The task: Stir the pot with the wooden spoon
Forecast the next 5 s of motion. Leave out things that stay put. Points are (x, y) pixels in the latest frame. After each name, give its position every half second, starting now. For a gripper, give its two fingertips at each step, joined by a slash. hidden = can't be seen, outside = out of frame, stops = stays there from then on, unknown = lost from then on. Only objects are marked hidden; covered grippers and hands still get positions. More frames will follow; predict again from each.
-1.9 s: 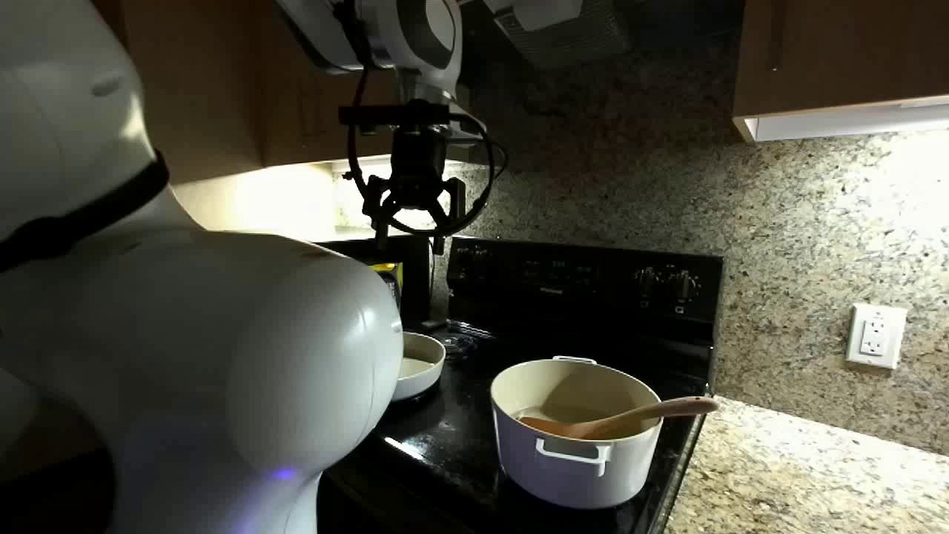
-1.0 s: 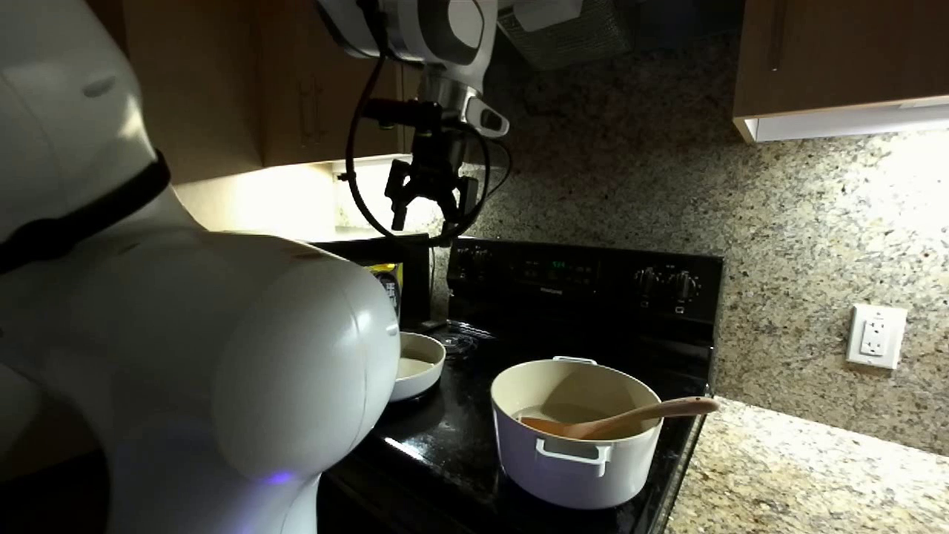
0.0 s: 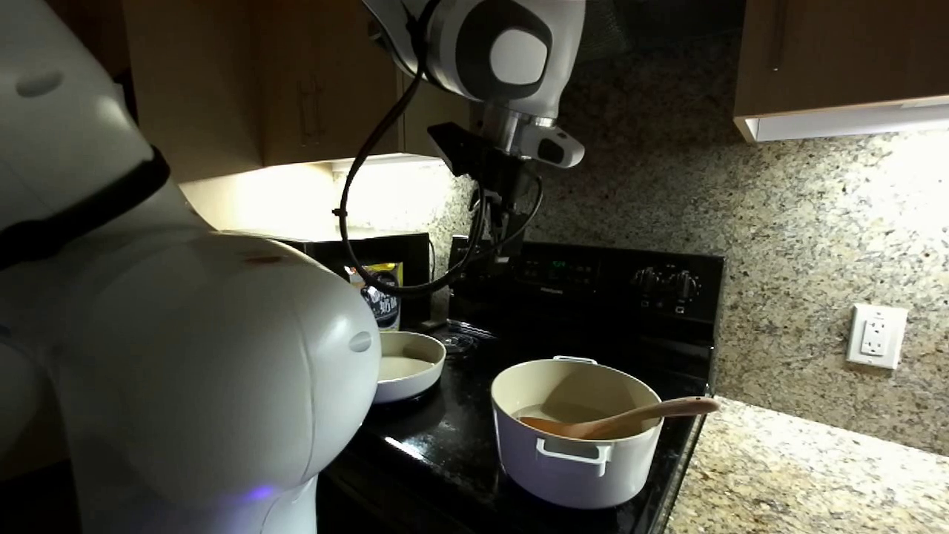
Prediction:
gripper: (494, 274)/(476, 245) (502, 274)/(486, 247) (551, 310)/(541, 281) (645, 346)/(640, 303) (663, 348)/(656, 303) (658, 366)/(651, 327) (661, 414)/(657, 379) (666, 425)/(662, 401) (666, 419)/(665, 410) (669, 423)/(665, 402) (685, 431)/(680, 400)

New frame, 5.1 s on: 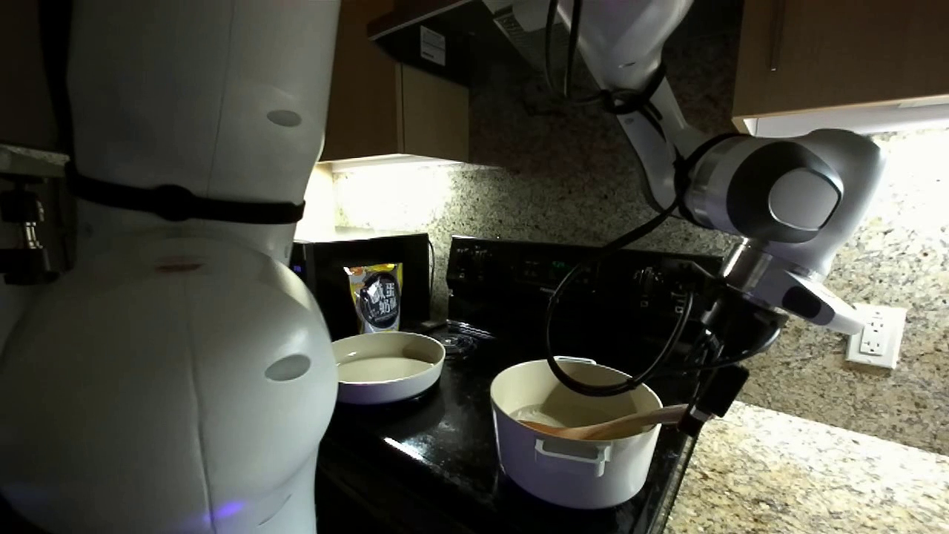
wooden spoon: (612, 426) (614, 425) (617, 421) (621, 412) (623, 406) (625, 402) (637, 401) (654, 402) (643, 367) (623, 334) (650, 345)
gripper: (687, 432)/(682, 403) (684, 436)/(683, 421) (691, 427)/(691, 418) (703, 412)/(703, 403) (707, 399)/(707, 390) (695, 392)/(695, 384) (732, 393)/(732, 384) (775, 399)/(771, 389) (731, 325)/(724, 315) (685, 289)/(678, 279) (728, 275)/(717, 266)

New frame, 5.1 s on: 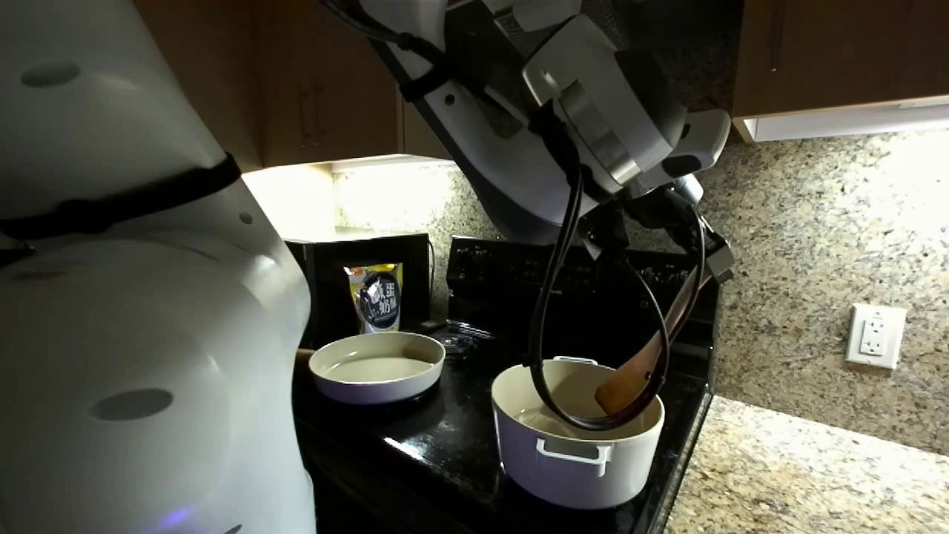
wooden spoon: (655, 347) (627, 368) (652, 369) (650, 387) (611, 402) (600, 406) (597, 396) stops
gripper: (726, 279)/(715, 270) (693, 306)/(683, 297) (723, 301)/(712, 292) (717, 329)/(706, 321) (678, 382)/(668, 372) (674, 380)/(665, 371) (684, 351)/(675, 342) (675, 348)/(666, 339) (675, 348)/(666, 339) (719, 330)/(709, 321) (706, 353)/(697, 345)

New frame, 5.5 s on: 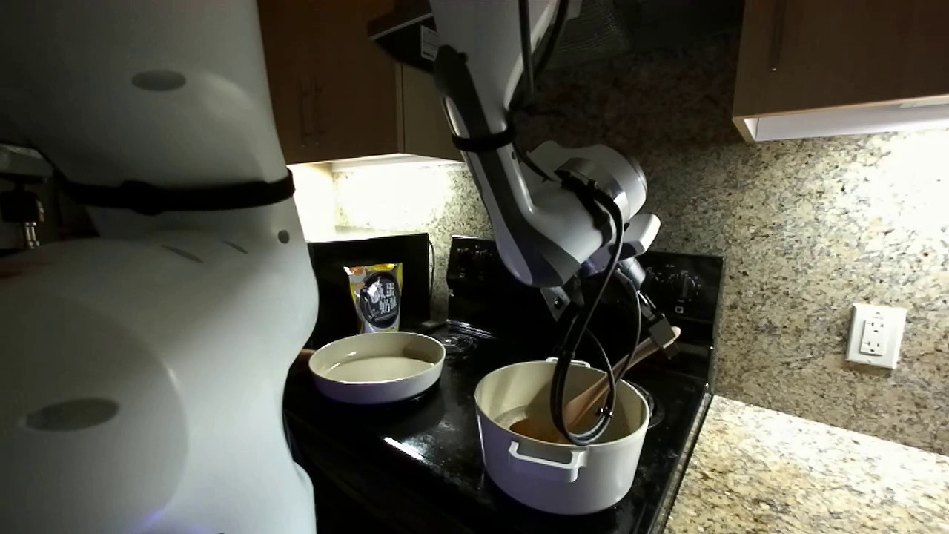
wooden spoon: (593, 393) (611, 382) (623, 384) (616, 382) (604, 376) (611, 356) (614, 370) (618, 382) (611, 382) (598, 377) (591, 373)
gripper: (674, 353)/(667, 346) (695, 333)/(689, 325) (719, 334)/(712, 326) (695, 338)/(687, 330) (671, 312)/(662, 305) (682, 282)/(673, 275) (679, 296)/(670, 289) (700, 314)/(690, 306) (675, 320)/(665, 313) (639, 314)/(629, 308) (655, 300)/(646, 294)

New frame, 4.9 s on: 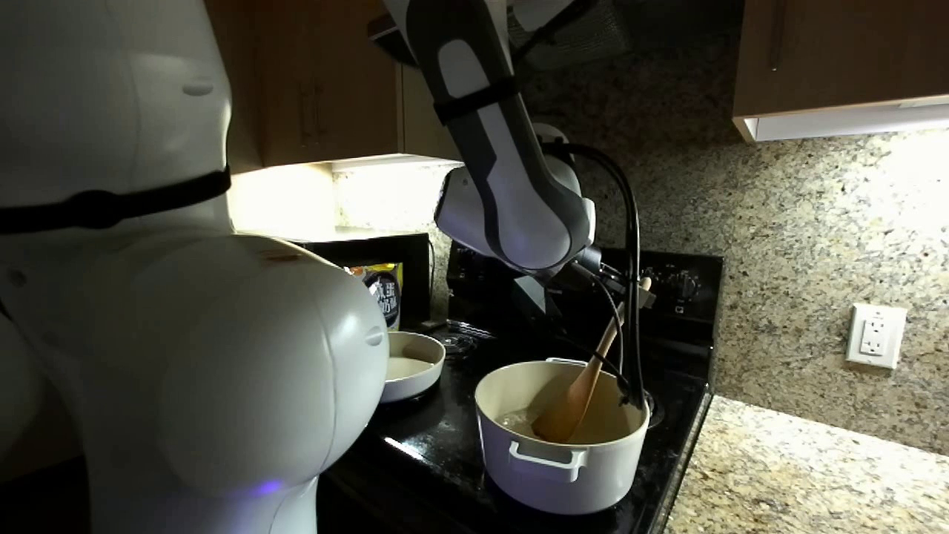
wooden spoon: (587, 372) (618, 378) (612, 393) (588, 391) (570, 380) (590, 374) (607, 387) (624, 402) (601, 397) (579, 390) (595, 394)
gripper: (652, 301)/(642, 294) (689, 307)/(678, 300) (696, 339)/(685, 330) (663, 343)/(653, 335) (635, 313)/(626, 307) (654, 301)/(644, 296) (703, 325)/(691, 319) (704, 349)/(691, 344) (668, 346)/(656, 341) (644, 329)/(634, 324) (663, 325)/(653, 319)

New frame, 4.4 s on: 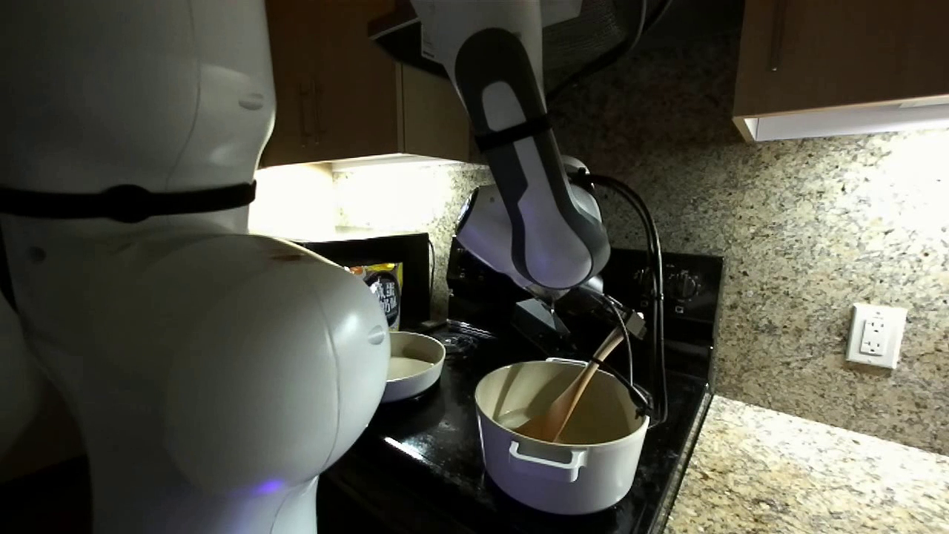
wooden spoon: (575, 389) (592, 393) (608, 398) (620, 401) (613, 394) (607, 388) (606, 386) (616, 398) (603, 404) (584, 399) (594, 391)
gripper: (643, 333)/(633, 328) (657, 323)/(647, 318) (691, 332)/(680, 326) (705, 350)/(693, 343) (676, 359)/(665, 353) (663, 336)/(653, 330) (682, 325)/(672, 319) (702, 341)/(691, 335) (682, 355)/(671, 349) (651, 340)/(641, 335) (662, 328)/(652, 322)

